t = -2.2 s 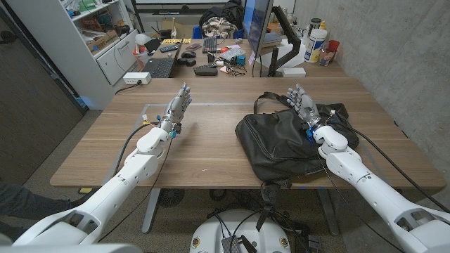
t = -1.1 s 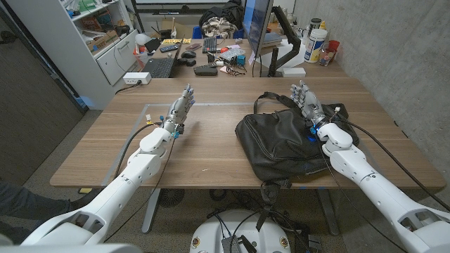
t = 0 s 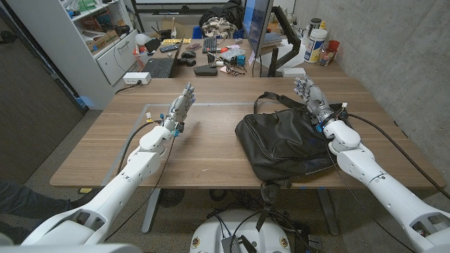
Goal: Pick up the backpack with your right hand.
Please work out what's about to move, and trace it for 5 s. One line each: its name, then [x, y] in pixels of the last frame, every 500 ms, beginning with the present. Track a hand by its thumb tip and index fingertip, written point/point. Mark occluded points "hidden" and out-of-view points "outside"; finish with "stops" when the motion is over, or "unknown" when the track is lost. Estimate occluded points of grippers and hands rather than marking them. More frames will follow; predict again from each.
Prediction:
right robot hand: [309, 82]/[305, 75] [311, 80]/[307, 73] [312, 78]/[308, 72] [313, 76]/[308, 70] [312, 75]/[307, 68] [310, 75]/[304, 67] [306, 75]/[300, 66] [302, 75]/[298, 66] [299, 76]/[297, 67] [296, 79]/[295, 67] [294, 82]/[294, 69]

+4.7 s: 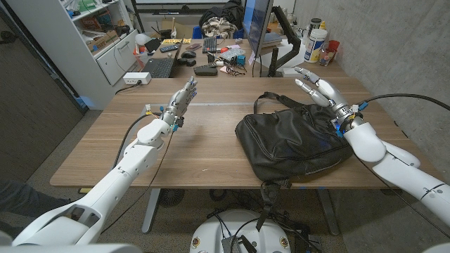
right robot hand: [295, 80]/[295, 67] [292, 84]/[293, 70] [290, 89]/[292, 73] [289, 93]/[290, 76] [286, 97]/[288, 79] [283, 102]/[286, 83] [283, 106]/[287, 87] [283, 111]/[288, 91] [283, 115]/[289, 94] [283, 117]/[288, 97] [282, 121]/[288, 99]

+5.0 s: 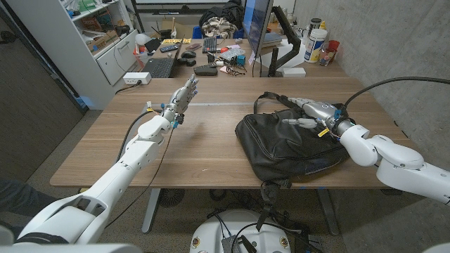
right robot hand: [282, 121]/[288, 99] [281, 124]/[288, 101] [281, 126]/[288, 104] [282, 128]/[289, 107] [283, 130]/[290, 110] [283, 131]/[290, 112] [283, 134]/[290, 115] [284, 133]/[289, 115] stops

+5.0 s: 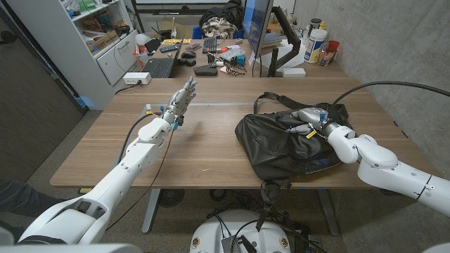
black leather backpack: [294, 141] [294, 141] [294, 141] [297, 143] [299, 140] [303, 136] [311, 130] [314, 121] [318, 112] [324, 100] [334, 85]
right robot hand: [286, 131]/[292, 115] [286, 131]/[291, 115] [287, 131]/[292, 114] [291, 131]/[295, 112] [296, 121]/[300, 103] [298, 113]/[305, 94] [302, 104]/[309, 83] [305, 92]/[313, 70] [308, 81]/[317, 58] [312, 67]/[323, 42] [319, 48]/[331, 22]

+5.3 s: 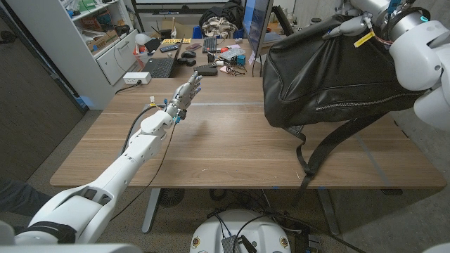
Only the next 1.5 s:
black leather backpack: [340, 76] [352, 60] [351, 54] [350, 53]
right robot hand: [323, 37]/[336, 11] [328, 17]/[342, 0] [329, 10]/[345, 0] [327, 8]/[343, 0]

